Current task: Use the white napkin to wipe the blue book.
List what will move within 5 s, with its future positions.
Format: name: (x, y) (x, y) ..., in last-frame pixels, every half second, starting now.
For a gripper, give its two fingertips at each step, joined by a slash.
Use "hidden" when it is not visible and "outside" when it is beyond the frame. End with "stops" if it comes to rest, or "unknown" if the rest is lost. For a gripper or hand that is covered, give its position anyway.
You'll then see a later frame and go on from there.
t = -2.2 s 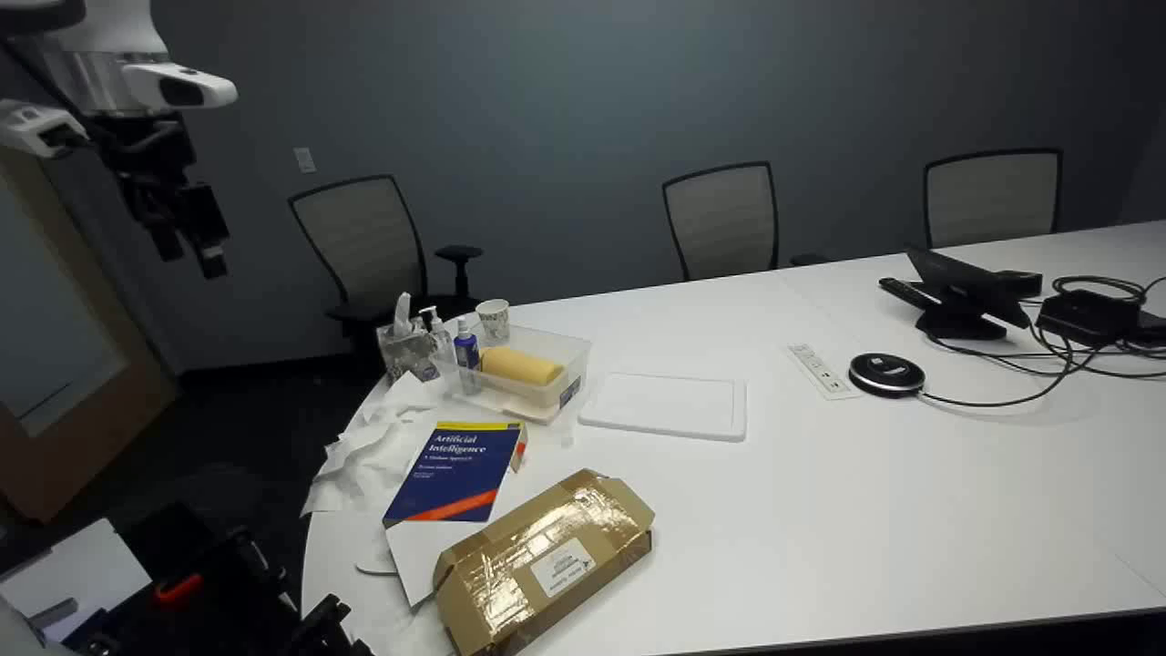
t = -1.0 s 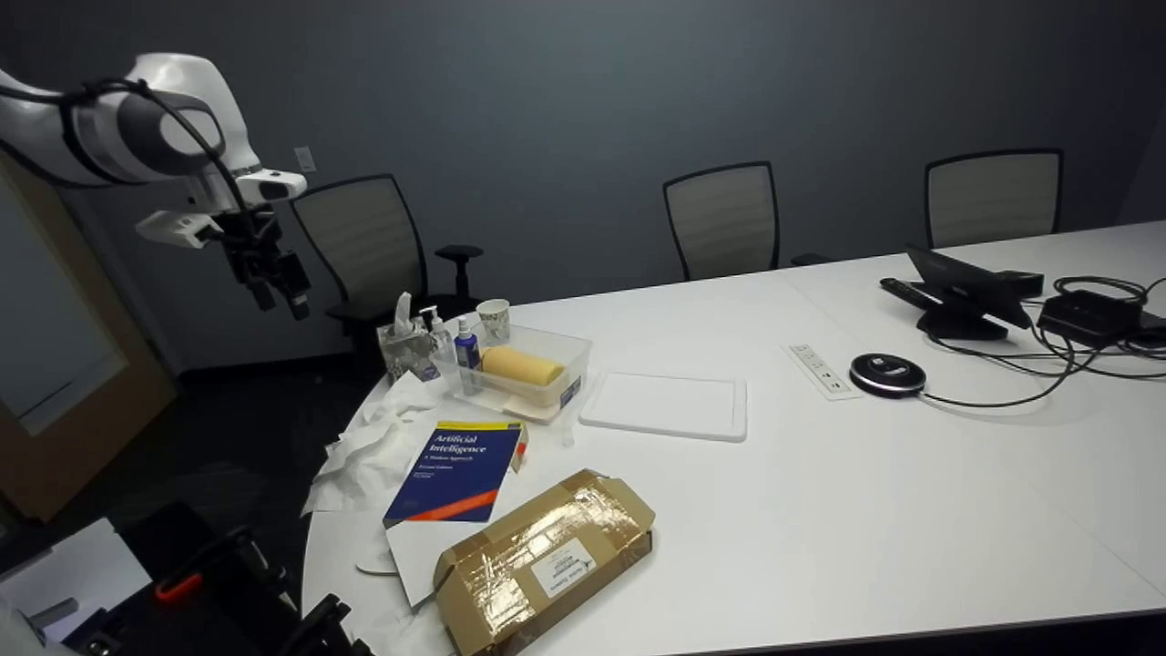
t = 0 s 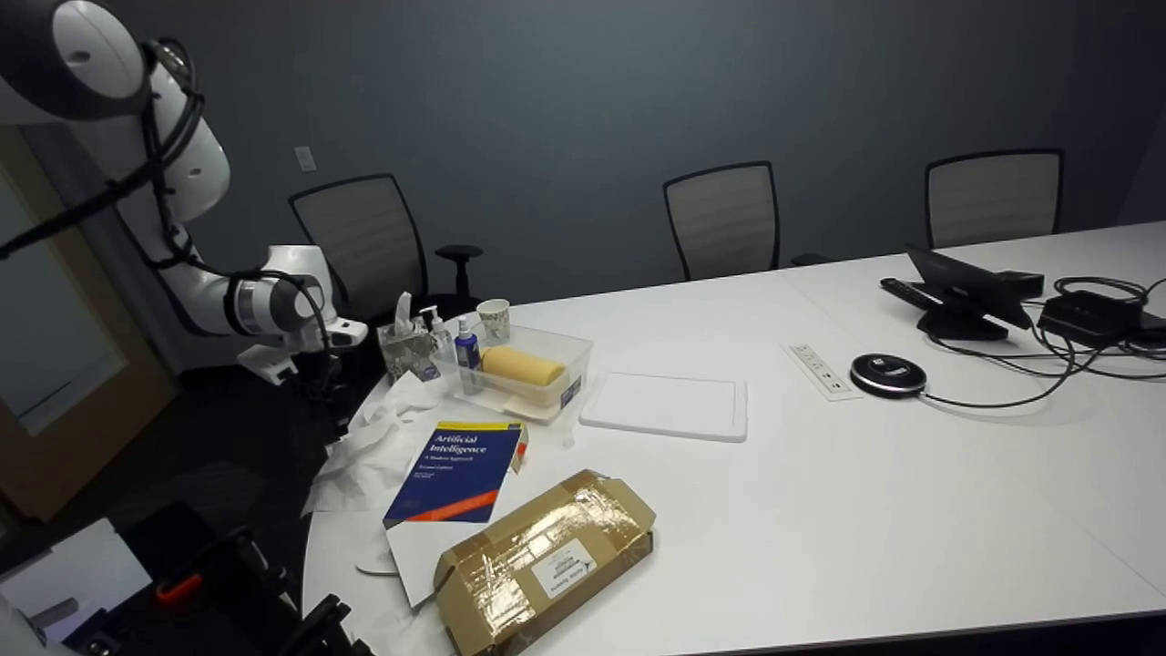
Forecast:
white napkin: (363, 466) (362, 466) (359, 466) (355, 460) (360, 450) (377, 429) (398, 441) (418, 453) (423, 470) (418, 491) (426, 487)
gripper: (343, 431)/(320, 418) (360, 452)/(338, 438) (376, 456)/(359, 444) (370, 449)/(365, 446) (371, 442)/(369, 440) (394, 408)/(392, 406) (425, 425)/(423, 423) (436, 435)/(435, 432) (440, 453)/(439, 449) (433, 474)/(433, 470) (439, 484)/(439, 480)

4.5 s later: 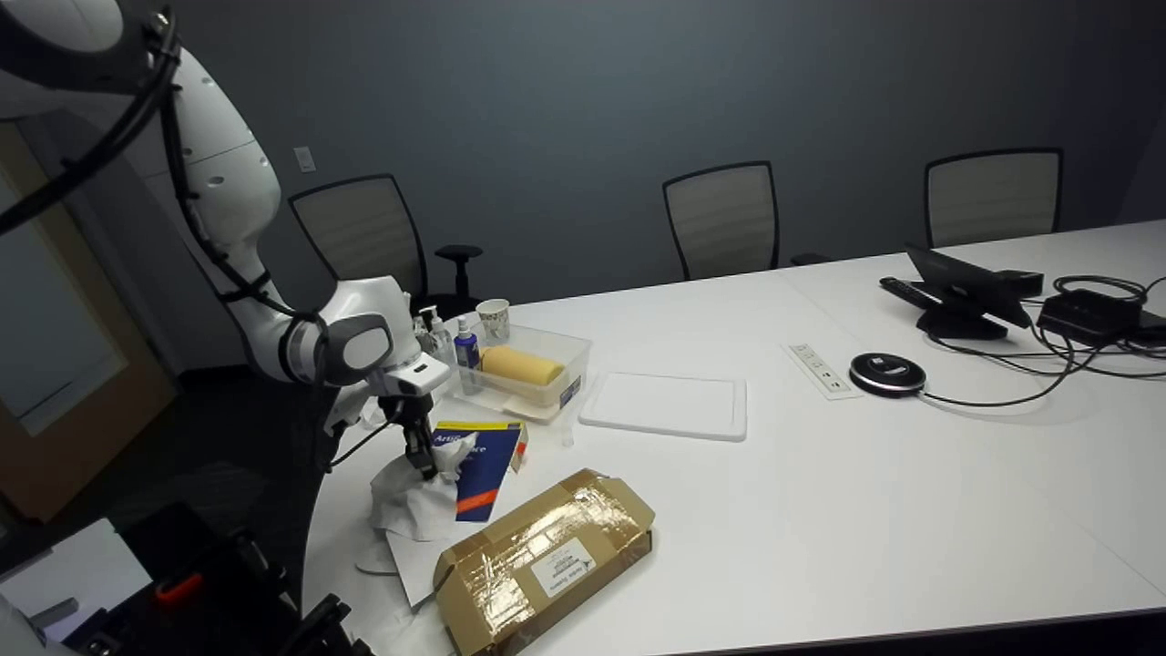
white napkin: (417, 492) (426, 486) (433, 476) (438, 460) (448, 443) (443, 454) (423, 482) (415, 494) (421, 488) (435, 462) (448, 435)
gripper: (433, 475)/(433, 472) (440, 483)/(440, 479) (457, 454)/(457, 451) (458, 439)/(458, 435) (462, 427)/(463, 422) (458, 440)/(459, 435) (439, 467)/(441, 462) (423, 492)/(425, 488) (441, 471)/(442, 467) (463, 438)/(463, 434) (467, 418)/(467, 414)

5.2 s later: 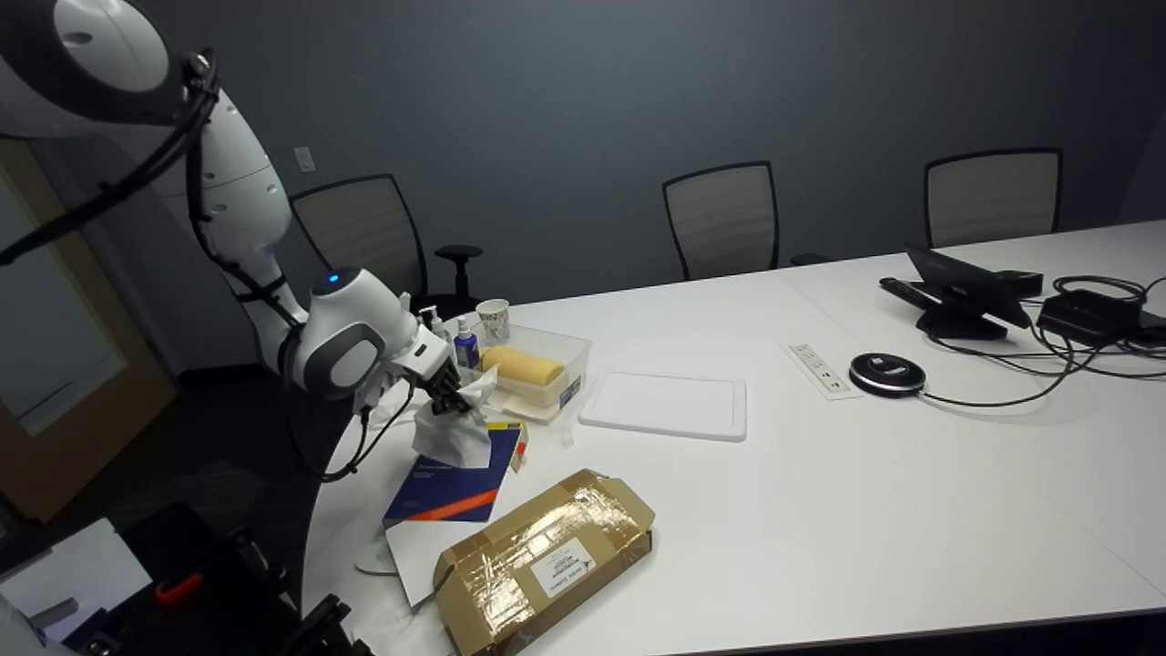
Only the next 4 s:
white napkin: (454, 425) (436, 455) (419, 485) (398, 490) (377, 410) (356, 408) (373, 426) (375, 435) (377, 443)
gripper: (468, 408)/(467, 403) (448, 430)/(448, 426) (434, 476)/(435, 471) (421, 474)/(422, 469) (395, 394)/(395, 391) (374, 395)/(372, 392) (388, 410)/(386, 408) (395, 414)/(389, 407) (402, 404)/(387, 388)

